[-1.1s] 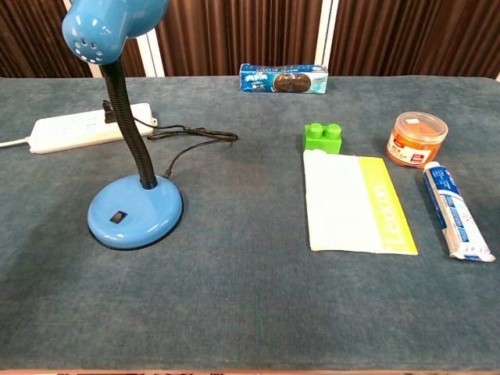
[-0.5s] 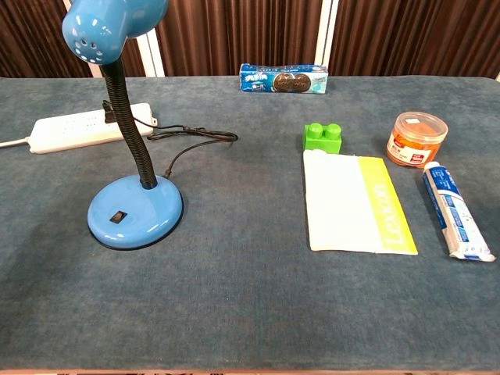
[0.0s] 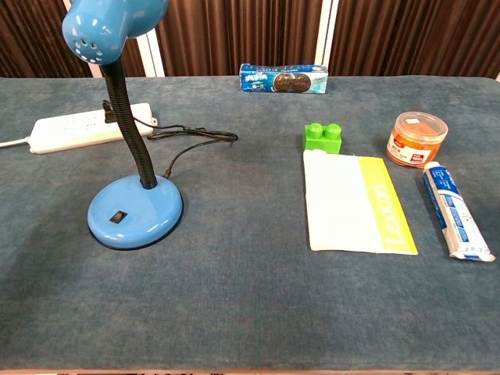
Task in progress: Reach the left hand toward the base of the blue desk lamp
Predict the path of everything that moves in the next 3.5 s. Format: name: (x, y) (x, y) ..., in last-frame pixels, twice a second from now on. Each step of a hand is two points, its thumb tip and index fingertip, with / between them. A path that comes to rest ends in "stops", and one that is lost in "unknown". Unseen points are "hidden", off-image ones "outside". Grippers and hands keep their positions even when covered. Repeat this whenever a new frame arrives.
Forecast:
left robot hand: outside outside (29, 239)/(87, 188) (52, 250)/(106, 204) (64, 254)/(117, 210) (70, 257)/(123, 211) (73, 261)/(126, 213) (74, 262)/(127, 213)

